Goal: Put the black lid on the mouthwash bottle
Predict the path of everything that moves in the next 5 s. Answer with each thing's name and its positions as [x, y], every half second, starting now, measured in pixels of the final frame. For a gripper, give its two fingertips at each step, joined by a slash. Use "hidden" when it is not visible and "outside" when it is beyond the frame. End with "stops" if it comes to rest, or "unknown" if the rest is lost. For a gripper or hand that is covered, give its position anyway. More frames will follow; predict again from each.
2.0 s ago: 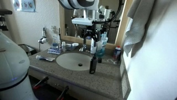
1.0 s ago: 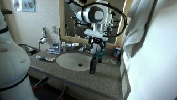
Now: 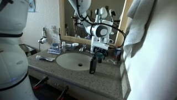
black bottle lid: [100, 60] [100, 60] [101, 60] [104, 50] [104, 37] [104, 34] [104, 31] [104, 32] stops
gripper: [104, 60]/[96, 57] [103, 61]/[98, 59] [103, 60]/[99, 59] [106, 50]/[102, 49] [107, 37]/[103, 36] [107, 32]/[103, 32] [107, 30]/[104, 30] [106, 31]/[102, 31] [105, 32]/[101, 31] [104, 32]/[100, 32] [106, 31]/[102, 31]

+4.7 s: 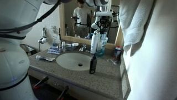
gripper: [105, 32]/[101, 31] [106, 31]/[102, 31] [106, 32]/[102, 32] [106, 32]/[102, 32] [106, 32]/[103, 32] [106, 33]/[102, 33] [107, 34]/[101, 33] [109, 33]/[101, 32] [110, 32]/[101, 31] [108, 28]/[100, 26] [104, 25]/[96, 22]

